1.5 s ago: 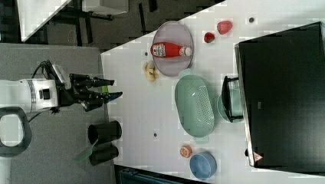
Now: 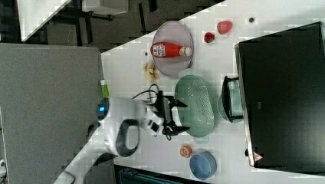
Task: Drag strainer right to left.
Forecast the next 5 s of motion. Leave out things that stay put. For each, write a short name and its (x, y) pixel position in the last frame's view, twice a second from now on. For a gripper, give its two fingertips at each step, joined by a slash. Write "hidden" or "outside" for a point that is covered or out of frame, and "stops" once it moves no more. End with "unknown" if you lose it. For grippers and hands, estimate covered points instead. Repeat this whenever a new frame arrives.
green oval strainer: (194, 106) (194, 106) (191, 108) (185, 108) (177, 109) (167, 111) (157, 112) (149, 113) (142, 114) (135, 115) (135, 115)
black robot gripper: (187, 106)/(190, 128) (197, 99)/(200, 120) (195, 104)/(196, 124) (183, 103)/(185, 122) (174, 103)/(176, 122) (165, 103)/(166, 121) (156, 104)/(157, 121) (148, 105)/(149, 121) (140, 106)/(142, 122) (133, 108)/(135, 124) (120, 101)/(125, 118)

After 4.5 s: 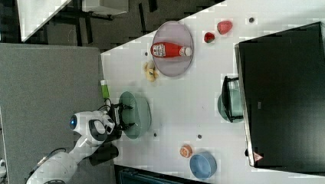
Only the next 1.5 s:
black robot gripper: (133, 108)/(135, 124) (121, 101)/(126, 119) (106, 93)/(115, 112) (96, 86)/(107, 108)

